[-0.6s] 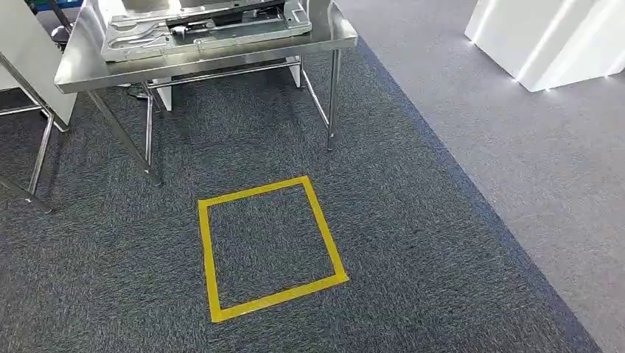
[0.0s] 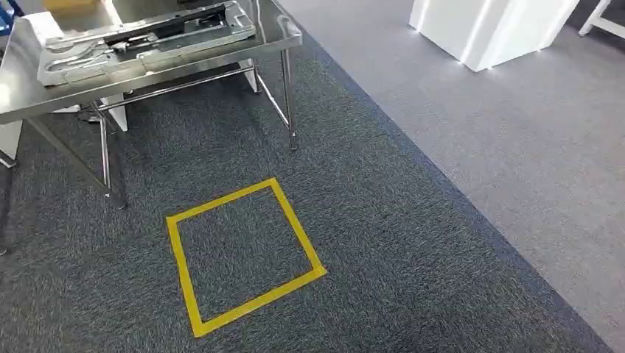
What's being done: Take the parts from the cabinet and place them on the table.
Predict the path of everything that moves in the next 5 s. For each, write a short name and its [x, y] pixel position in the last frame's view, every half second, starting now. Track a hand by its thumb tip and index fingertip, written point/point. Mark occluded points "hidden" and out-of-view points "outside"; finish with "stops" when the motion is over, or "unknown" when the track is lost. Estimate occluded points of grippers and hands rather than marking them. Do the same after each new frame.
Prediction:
right hand of person in white shirt: outside outside outside outside outside outside outside outside [4, 103]/[15, 100] [47, 108]/[71, 107] [102, 114]/[141, 114]
left hand of person in green shirt: outside outside outside outside [587, 73]/[592, 70] [518, 47]/[522, 48] [448, 28]/[452, 28] [377, 13]/[379, 11] [326, 8]/[328, 8] [275, 10]/[277, 10] [225, 14]/[226, 12]
right hand of person in green shirt: outside outside outside outside outside outside outside [589, 19]/[579, 34] [516, 5]/[511, 16] outside outside

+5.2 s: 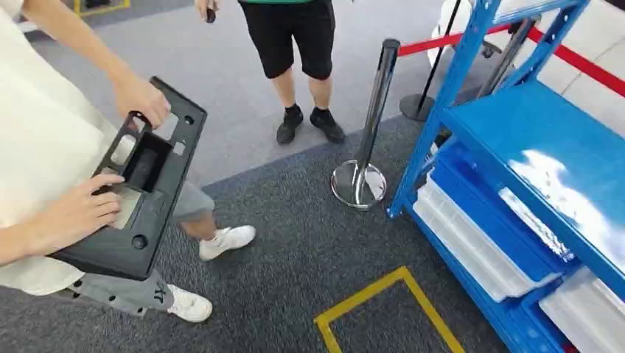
black license plate holder: [139, 179] [486, 153] [481, 151] [460, 142] [415, 124] [376, 114] [324, 107] [286, 106] [262, 107] [251, 108] [253, 108]
left hand of person in white shirt: [103, 180]/[124, 179] [110, 220]/[106, 243] outside outside outside outside outside outside outside outside outside
right hand of person in white shirt: [128, 120]/[156, 127] [432, 136]/[446, 119] [382, 147]/[394, 138] [352, 153]/[363, 149] outside outside outside outside outside outside outside
right hand of person in green shirt: outside outside outside outside [103, 10]/[111, 24] [49, 18]/[60, 34] outside outside outside outside outside

